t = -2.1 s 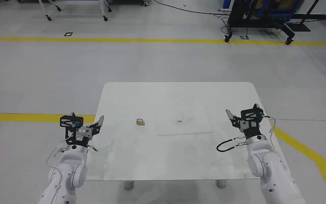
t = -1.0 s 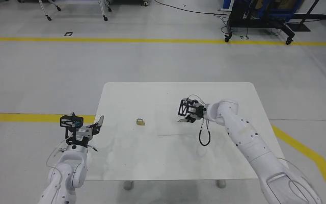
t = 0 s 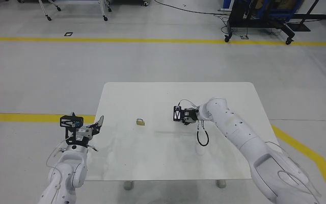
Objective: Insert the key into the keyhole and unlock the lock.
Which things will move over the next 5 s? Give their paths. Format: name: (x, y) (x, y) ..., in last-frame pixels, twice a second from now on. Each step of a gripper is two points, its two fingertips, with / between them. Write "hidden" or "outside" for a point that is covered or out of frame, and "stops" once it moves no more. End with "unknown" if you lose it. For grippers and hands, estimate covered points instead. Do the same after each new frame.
small silver key: hidden hidden (180, 124) (180, 124) (180, 124) (180, 124) (181, 125) (185, 125) (180, 120) (176, 116) (175, 115)
transparent plastic sheet: (181, 117) (181, 119) (182, 123) stops
robot's left gripper: (74, 113)/(107, 117) (74, 113)/(107, 117) (74, 113)/(107, 117) (94, 110)/(125, 120) (122, 109)/(147, 126) (146, 113)/(162, 135) (148, 114)/(163, 136) (148, 113)/(165, 134) (145, 112)/(161, 137) (153, 118)/(161, 146) (153, 118)/(161, 146)
robot's right gripper: (176, 119)/(176, 119) (178, 122)/(178, 121) (179, 126)/(179, 126) (179, 126)/(179, 126) (179, 126)/(179, 126) (179, 126)/(179, 126) (178, 126)/(178, 125) (186, 126)/(186, 126) (179, 120)/(179, 120) (176, 114)/(176, 113) (173, 115)/(173, 115)

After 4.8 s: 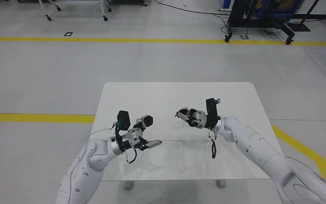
small silver key: (176, 115) (174, 115) (172, 114) (170, 113) (168, 113) (167, 113) (166, 113) (166, 113) (168, 115) (170, 120) (172, 124)
robot's left gripper: (153, 118)/(161, 146) (157, 120)/(162, 146) (155, 107)/(141, 112) (167, 114)/(163, 119) (167, 114)/(165, 117) (167, 114)/(167, 114) (165, 112)/(165, 112) (166, 112)/(165, 114) (166, 114)/(166, 114) (162, 110)/(162, 110) (172, 123)/(172, 123)
robot's right gripper: (176, 114)/(176, 113) (174, 114)/(174, 114) (178, 109)/(178, 108) (171, 111)/(171, 111) (168, 112)/(168, 111) (167, 111)/(167, 111) (167, 113)/(167, 113) (167, 113)/(167, 113) (166, 113)/(166, 113) (168, 118)/(167, 113) (178, 127)/(180, 118)

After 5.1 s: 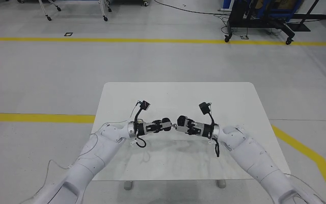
small silver key: (173, 125) (172, 126) (172, 126) (179, 120) (187, 115) (189, 114) (189, 114) (189, 114) (189, 114) (189, 114) (187, 112)
brass padlock: (140, 122) (140, 122) (140, 122) (140, 122) (140, 122) (140, 122) (140, 122) (140, 122) (140, 120) (143, 122) (151, 117)
robot's left gripper: (172, 124)/(172, 124) (172, 125)/(172, 125) (172, 126)/(172, 126) (161, 118)/(161, 127) (117, 100)/(135, 116) (117, 101)/(134, 123) (136, 109)/(140, 131) (141, 116)/(142, 126) (141, 121)/(141, 121) (144, 120)/(144, 120) (159, 110)/(159, 110)
robot's right gripper: (177, 129)/(178, 120) (174, 127)/(174, 124) (172, 127)/(172, 127) (180, 121)/(180, 121) (191, 114)/(191, 114) (191, 114)/(191, 114) (191, 114)/(191, 114) (191, 114)/(191, 114) (191, 114)/(191, 114) (191, 114)/(191, 114) (188, 112)/(188, 111)

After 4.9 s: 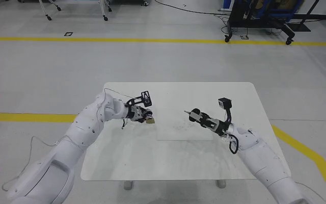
small silver key: (187, 112) (185, 111) (184, 110) (184, 110) (186, 109) (187, 109) (188, 109) (182, 115) (184, 112) (183, 110) (181, 109)
brass padlock: (150, 119) (155, 110) (160, 114) (160, 111) (162, 113) (165, 117) (168, 120) (173, 118) (175, 117) stops
robot's left gripper: (152, 117)/(152, 117) (160, 106)/(160, 106) (164, 110)/(164, 110) (165, 113)/(165, 113) (170, 105)/(170, 104) (173, 108)/(173, 108) (173, 120)/(173, 119) (177, 118)/(177, 117) (177, 117)/(177, 117) (181, 114)/(181, 114) (180, 115)/(180, 115)
robot's right gripper: (189, 113)/(189, 113) (187, 111)/(187, 111) (186, 111)/(186, 111) (186, 110)/(186, 110) (194, 107)/(194, 107) (194, 107)/(194, 107) (190, 110)/(190, 110) (180, 118)/(181, 118) (181, 116)/(181, 116) (189, 109)/(189, 109) (180, 110)/(180, 110)

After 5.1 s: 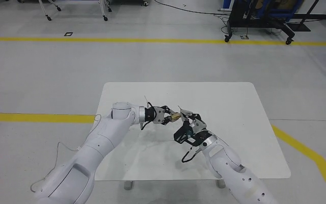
small silver key: (180, 109) (180, 114) (180, 119) (181, 122) (181, 123) (181, 125) (181, 125) (182, 125) (182, 123) (182, 121) (181, 119)
robot's right gripper: (180, 110)/(181, 110) (179, 123)/(179, 123) (181, 125)/(181, 125) (180, 124)/(180, 123) (181, 125)/(181, 125) (180, 127)/(180, 127) (182, 126)/(182, 126) (184, 125)/(184, 125) (182, 125)/(182, 125) (181, 124)/(181, 123) (181, 136)/(182, 111)

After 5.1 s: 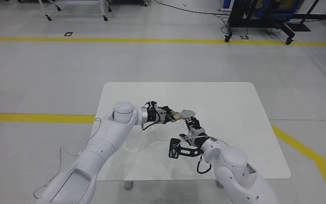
small silver key: (181, 119) (179, 111) (180, 115) (181, 115) (181, 113) (182, 111) (182, 112) (182, 114) (182, 115) (184, 115) (182, 117)
brass padlock: (176, 116) (174, 108) stops
robot's left gripper: (179, 114)/(179, 114) (176, 105)/(176, 104) (178, 107)/(178, 107) (179, 111)/(179, 111) (180, 113)/(180, 113) (177, 104)/(177, 104) (177, 106)/(177, 106) stops
robot's right gripper: (180, 137)/(184, 110) (180, 134)/(191, 112) (180, 134)/(180, 134) (178, 124)/(178, 123) (177, 121)/(177, 121) (179, 124)/(185, 111) (181, 118)/(187, 107) (183, 114)/(183, 113) (182, 116)/(182, 116) (183, 116)/(183, 116) (180, 121)/(184, 113)

